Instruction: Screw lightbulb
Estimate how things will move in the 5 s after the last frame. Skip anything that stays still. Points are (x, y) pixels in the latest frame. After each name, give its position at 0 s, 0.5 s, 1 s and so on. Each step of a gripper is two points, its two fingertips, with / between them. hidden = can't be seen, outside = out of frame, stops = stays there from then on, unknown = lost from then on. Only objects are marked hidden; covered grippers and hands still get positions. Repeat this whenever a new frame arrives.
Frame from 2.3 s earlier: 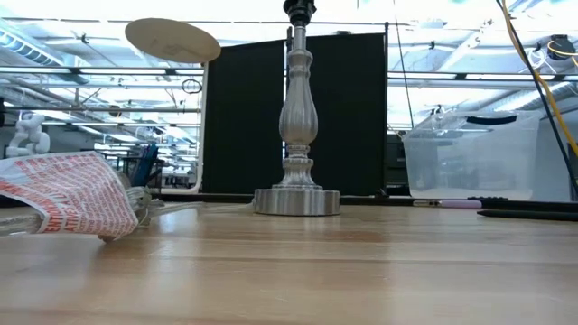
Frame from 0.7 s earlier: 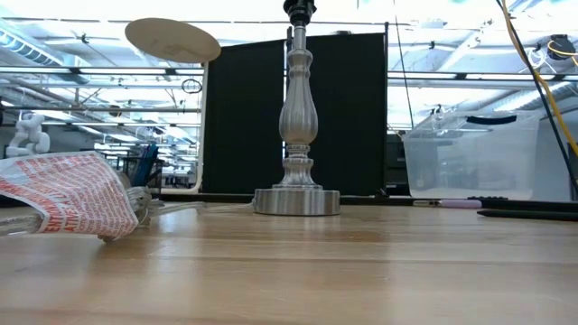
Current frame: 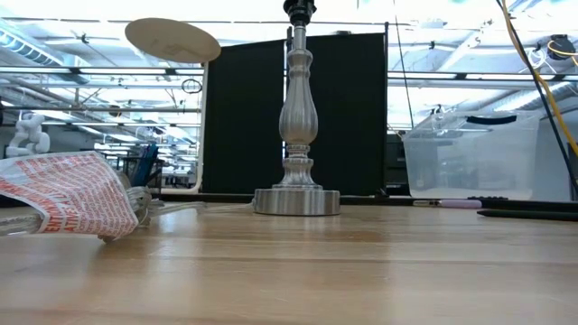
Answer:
white lightbulb: hidden hidden hidden (230, 147) (262, 174) (285, 187) (291, 186) (273, 187) (244, 185) (224, 178) (231, 180)
robot's left gripper: outside outside outside outside outside (189, 29)/(189, 29) (204, 44)/(204, 44) (208, 73)/(208, 73) (223, 101)/(223, 101) (218, 96)/(218, 96) (202, 116)/(202, 116)
robot's right gripper: outside outside outside outside outside (371, 36)/(371, 36) (409, 90)/(409, 90) (401, 16)/(401, 16) (301, 88)/(301, 88) (247, 148)/(247, 148) (265, 142)/(265, 142)

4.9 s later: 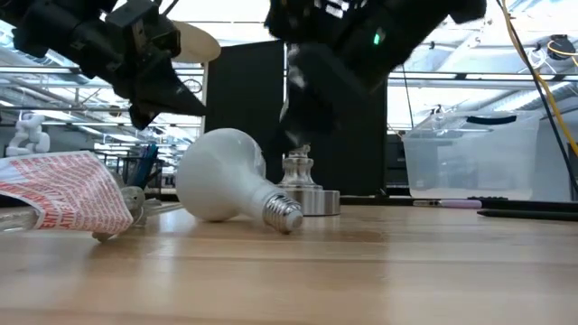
white lightbulb: (232, 180) (227, 180) (232, 180) (284, 180) (317, 177) (326, 175) (319, 176) (281, 127) (244, 78) hidden hidden
robot's left gripper: (205, 112)/(205, 112) (201, 131)/(201, 131) (217, 153)/(217, 153) (244, 144)/(244, 144) (253, 142)/(253, 142) (254, 142)/(254, 142) (253, 144)/(253, 144) (253, 144)/(253, 144) (252, 17)/(252, 17) outside outside
robot's right gripper: (267, 153)/(267, 153) (256, 140)/(256, 140) (268, 180)/(268, 180) (295, 157)/(295, 157) (305, 108)/(304, 108) (438, 192)/(380, 179) (379, 258)/(328, 232) (321, 233)/(298, 221) (253, 104)/(247, 99) outside outside

